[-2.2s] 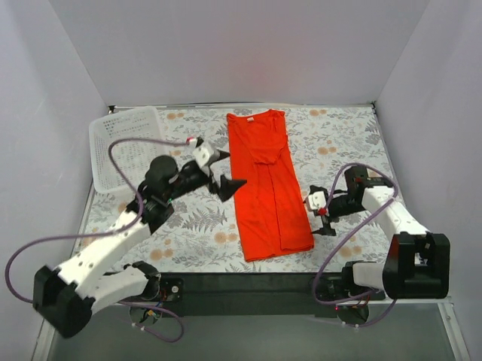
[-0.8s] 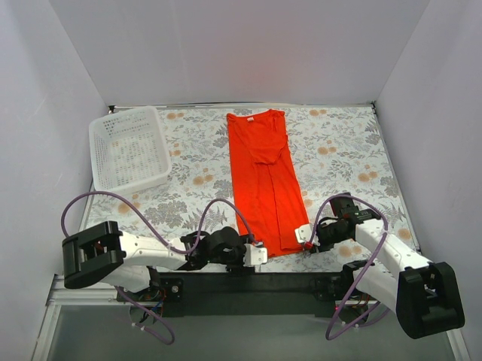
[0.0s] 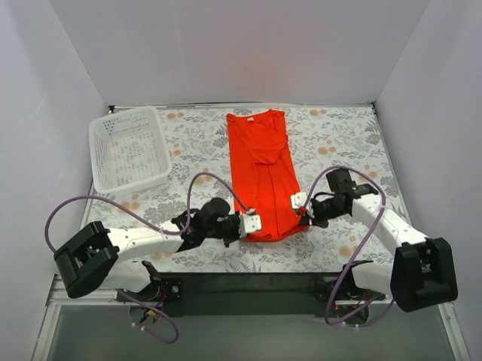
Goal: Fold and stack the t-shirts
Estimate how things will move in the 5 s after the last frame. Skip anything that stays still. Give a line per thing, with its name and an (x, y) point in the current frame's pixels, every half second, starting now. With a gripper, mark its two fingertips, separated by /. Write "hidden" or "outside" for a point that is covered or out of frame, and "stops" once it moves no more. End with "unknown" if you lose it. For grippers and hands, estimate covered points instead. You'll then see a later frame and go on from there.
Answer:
red t-shirt: (264, 178) (264, 165) (262, 161) (262, 160) (262, 159) (261, 158) (261, 158) (261, 158) (261, 177) (261, 200) (259, 187)
robot's left gripper: (250, 233)/(250, 236) (248, 178)/(249, 180) (240, 167)/(242, 170) (239, 162)/(240, 164) (231, 150)/(242, 163) (237, 180)/(245, 208) (236, 190)/(241, 211) (238, 194)/(240, 202) (244, 218)/(244, 221) (248, 245)/(248, 249) (226, 179)/(227, 182)
robot's right gripper: (299, 225)/(299, 223) (291, 181)/(291, 180) (288, 165)/(288, 164) (286, 159)/(286, 159) (285, 158)/(294, 149) (297, 203)/(296, 186) (297, 202)/(295, 186) (296, 202)/(295, 192) (303, 210)/(303, 208) (309, 223)/(309, 221) (280, 156)/(280, 155)

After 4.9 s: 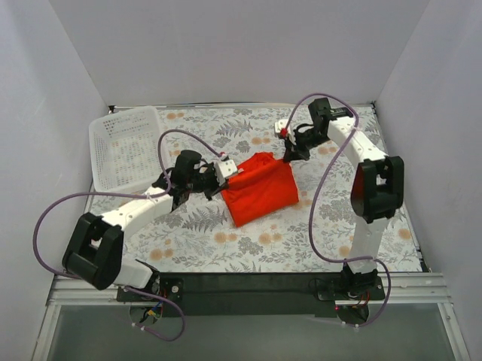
red t-shirt: (261, 188) (253, 181) (250, 178) (247, 175) (246, 173) (247, 171) (247, 170) (247, 170) (248, 171) stops
robot's left gripper: (229, 186)/(230, 189) (219, 173)/(220, 175) (211, 167)/(215, 171) (197, 140)/(217, 149) (221, 166)/(233, 167) (221, 164)/(233, 163) (221, 156)/(234, 155) (221, 150)/(233, 147) (221, 149)/(233, 146) (219, 132)/(231, 130) (195, 134)/(211, 139)
robot's right gripper: (284, 162)/(283, 161) (266, 152)/(266, 151) (262, 151)/(267, 143) (259, 142)/(272, 128) (251, 156)/(252, 155) (263, 147)/(265, 147) (269, 155)/(272, 153) (265, 179)/(266, 178) (270, 188)/(271, 187) (278, 179)/(282, 175) (273, 171)/(287, 165)

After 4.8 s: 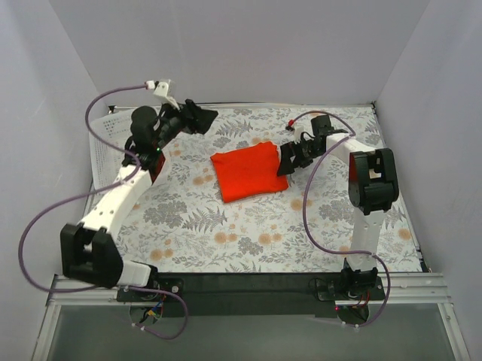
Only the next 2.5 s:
red t-shirt: (249, 171) (256, 170) (290, 162) (336, 151) (339, 151) (340, 150)
robot's left gripper: (201, 108)/(218, 112) (186, 175)/(202, 179) (185, 185)/(201, 189) (186, 186)/(202, 190) (178, 186)/(200, 187) (163, 183)/(188, 181)
robot's right gripper: (277, 174)/(291, 167) (270, 171)/(275, 169) (312, 163)/(313, 163) (363, 153)/(370, 151) (366, 144)/(390, 131) (369, 159)/(401, 161)

